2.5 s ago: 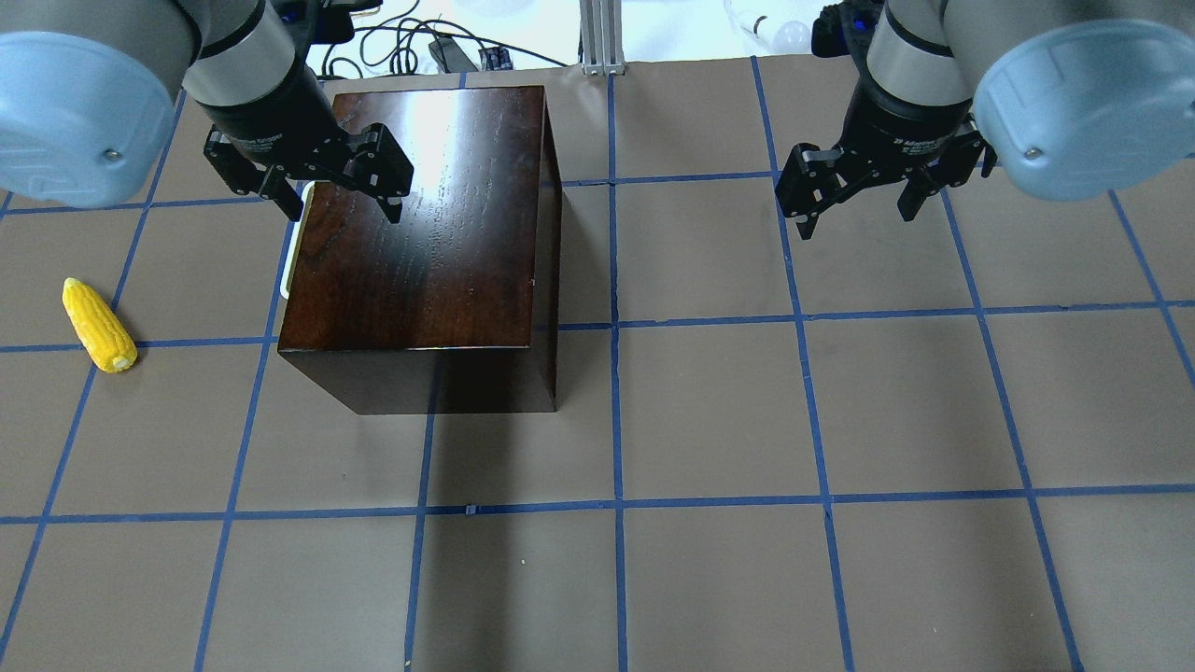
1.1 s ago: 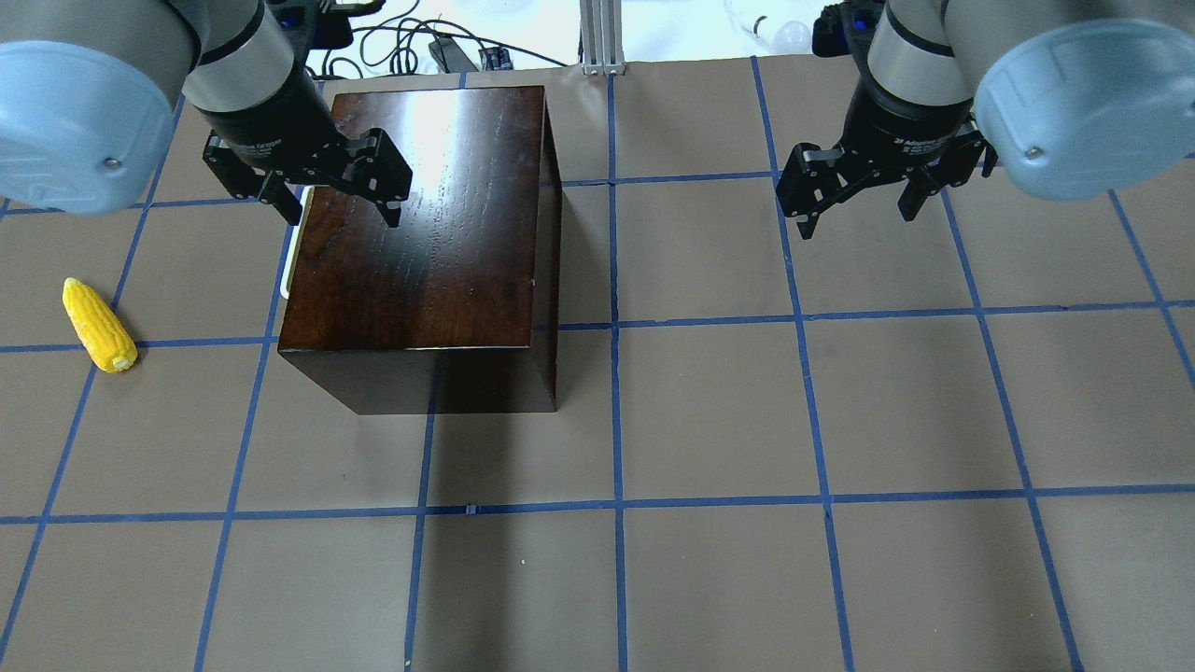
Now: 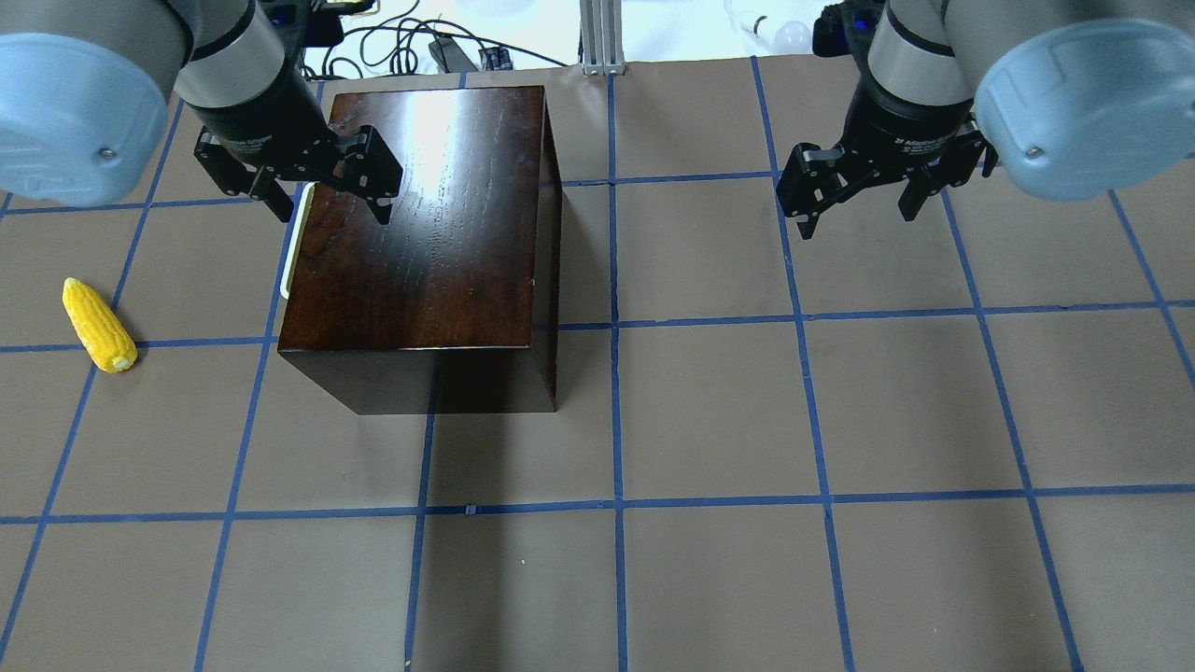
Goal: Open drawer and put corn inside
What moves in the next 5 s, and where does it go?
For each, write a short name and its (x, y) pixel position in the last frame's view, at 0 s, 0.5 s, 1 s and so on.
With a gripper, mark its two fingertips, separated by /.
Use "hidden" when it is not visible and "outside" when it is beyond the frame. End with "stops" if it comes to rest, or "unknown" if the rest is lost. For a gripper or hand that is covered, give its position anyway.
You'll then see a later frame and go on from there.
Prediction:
robot's left gripper: (296, 215)/(386, 217) (231, 207)/(321, 199) (146, 206)/(233, 197) (90, 210)/(164, 209) (147, 216)/(206, 213) (188, 226)/(239, 221) (216, 231)/(263, 225) (241, 233)/(285, 227) (257, 235)/(301, 230) (265, 238)/(308, 233) (270, 239)/(312, 234)

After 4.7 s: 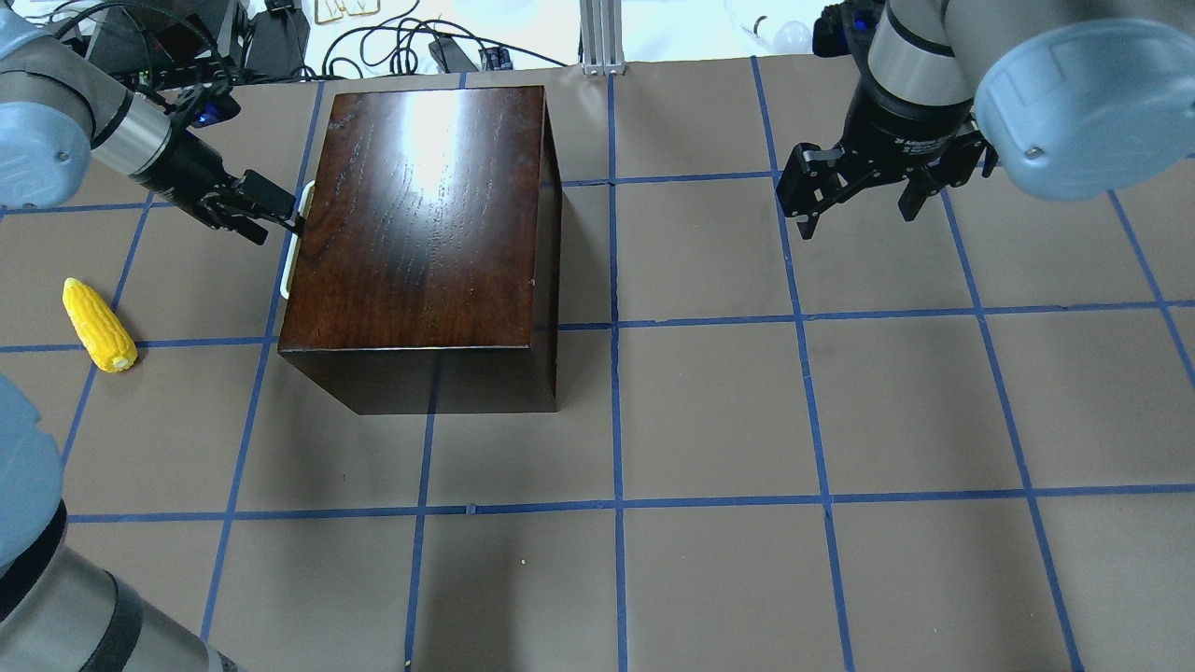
wooden drawer with white handle: (398, 243) (396, 243) (391, 243) (387, 243) (380, 243) (367, 243) (353, 244) (341, 246) (330, 248) (323, 248) (309, 249)
robot's left gripper: (267, 238)/(310, 233) (269, 237)/(311, 232) (261, 231)/(303, 227) (257, 230)/(299, 227) (251, 228)/(294, 228) (237, 231)/(280, 231) (220, 233)/(263, 235) (207, 235)/(249, 238) (198, 229)/(241, 235) (189, 225)/(232, 234) (168, 226)/(210, 238)

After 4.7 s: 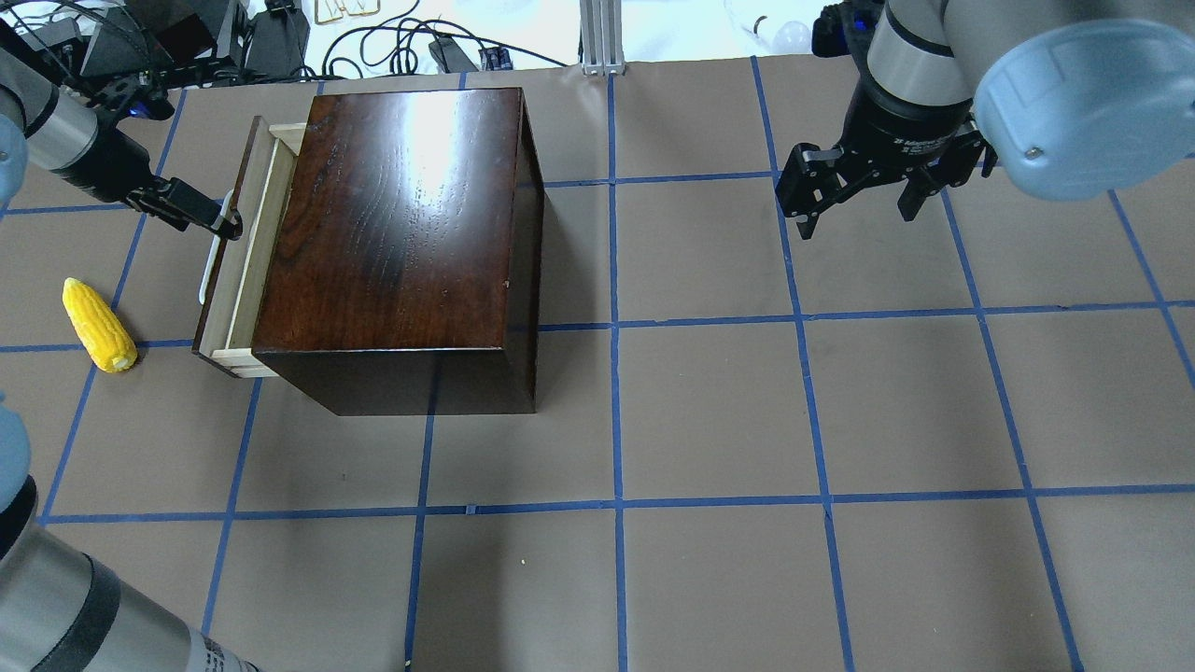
yellow corn cob: (99, 325) (99, 325) (99, 325) (99, 325) (99, 325) (99, 325) (99, 325) (99, 325) (98, 326) (97, 328) (64, 297)
wooden drawer with white handle: (321, 248) (303, 249) (286, 250) (273, 250) stops
robot's left gripper: (186, 224)/(229, 235) (162, 226)/(203, 239) (143, 231)/(184, 246) (127, 227)/(173, 236) (58, 242)/(119, 237) outside/(50, 262) (9, 311)/(76, 281) (42, 330)/(104, 297) (62, 339)/(120, 306) (87, 340)/(118, 321) (75, 324)/(102, 309)

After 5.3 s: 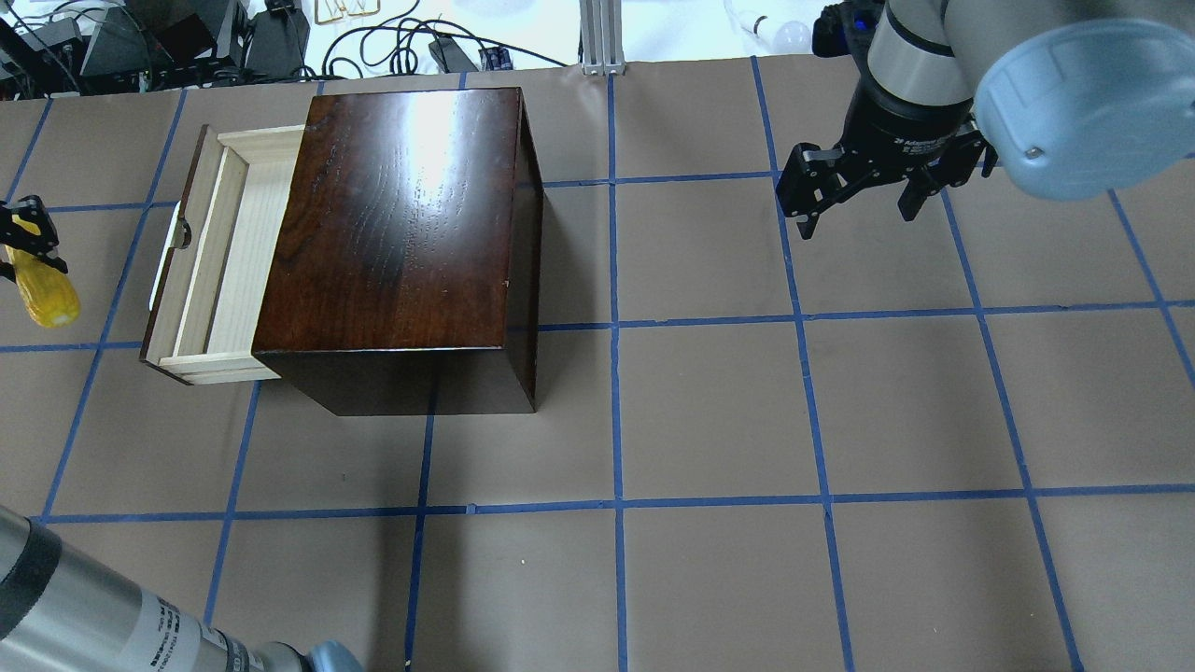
yellow corn cob: (39, 274) (18, 211) (78, 164) (125, 180) (171, 197) (216, 214) (244, 227) (246, 239) stops
robot's left gripper: (40, 291)/(69, 276) (2, 208)/(27, 199) (75, 165)/(100, 161) (160, 196)/(183, 196) (197, 212)/(218, 214) (231, 229)/(250, 231) (244, 237)/(263, 237) (224, 226)/(272, 227) (178, 189)/(250, 193) (155, 179)/(237, 172) (215, 186)/(307, 182)

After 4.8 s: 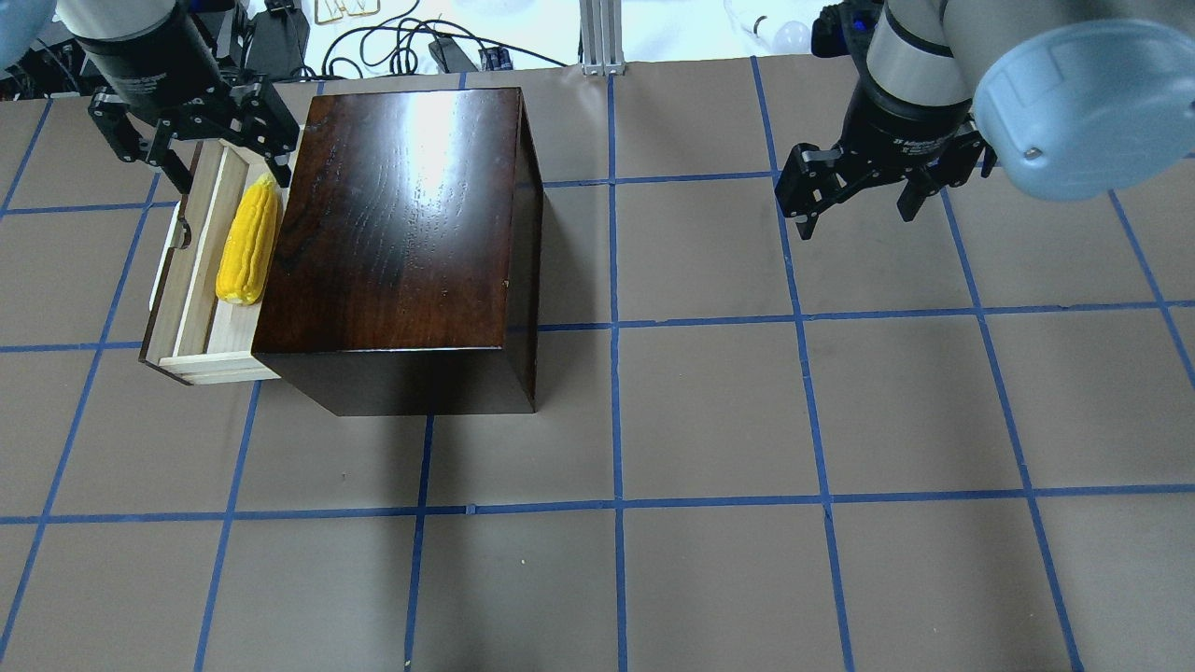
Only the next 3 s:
robot's left gripper: (189, 189)/(279, 182) (256, 183)/(346, 183) (286, 201)/(371, 204) (290, 229)/(375, 229) (285, 233)/(373, 234) (273, 235)/(365, 241) (275, 238)/(367, 243)

